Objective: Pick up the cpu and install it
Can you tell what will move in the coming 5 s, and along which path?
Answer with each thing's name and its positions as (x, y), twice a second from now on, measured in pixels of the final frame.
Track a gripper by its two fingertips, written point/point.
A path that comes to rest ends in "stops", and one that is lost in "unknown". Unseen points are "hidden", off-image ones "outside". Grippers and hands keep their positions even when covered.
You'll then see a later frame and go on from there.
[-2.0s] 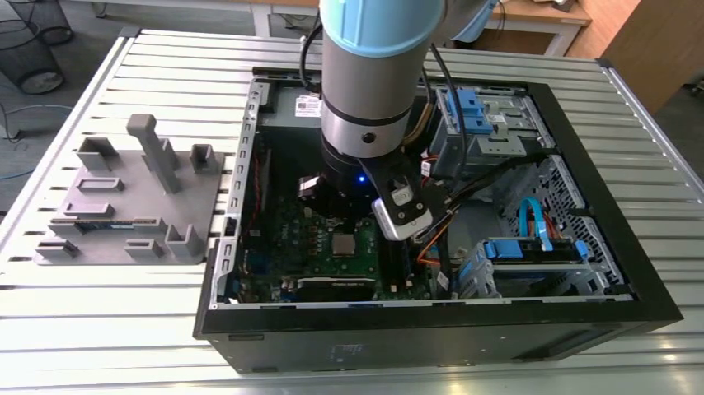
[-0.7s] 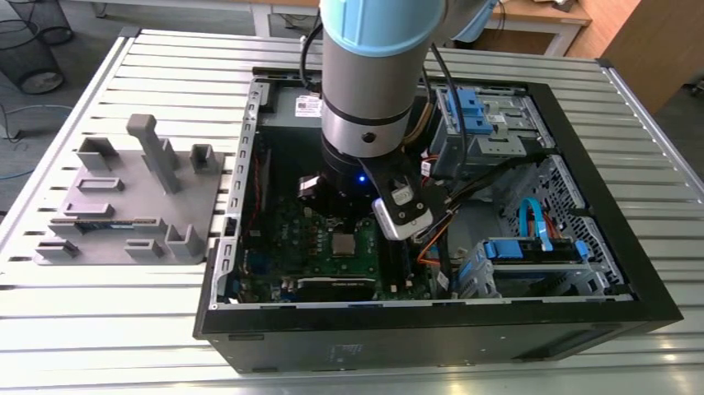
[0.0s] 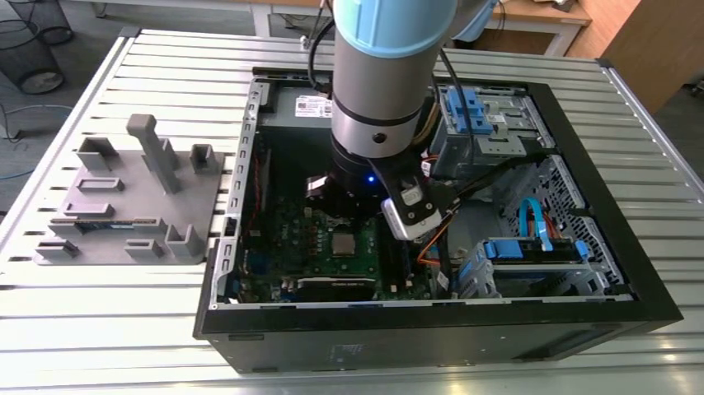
gripper: (360, 230)/(360, 230) (371, 230)/(370, 230) (379, 228)/(378, 228) (378, 223)/(378, 223) (378, 222)/(378, 222) (378, 223)/(377, 223) (378, 223)/(378, 223) (379, 223)/(379, 223) (381, 223)/(381, 223) (385, 222)/(384, 222) (384, 214)/(384, 215)

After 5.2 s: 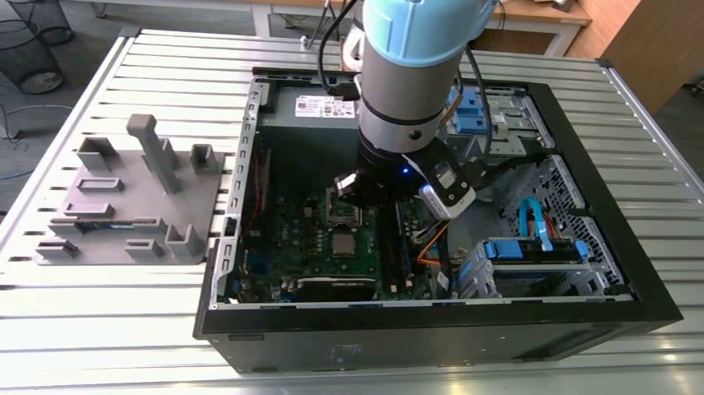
gripper: (384, 214)/(384, 214) (382, 214)/(382, 214) (378, 214)/(377, 214) (378, 214)/(377, 214) (379, 212)/(378, 212) (379, 213)/(379, 213) (379, 213)/(379, 213) (379, 211)/(379, 211) (379, 207)/(379, 207) (381, 204)/(381, 204) (381, 199)/(380, 200)

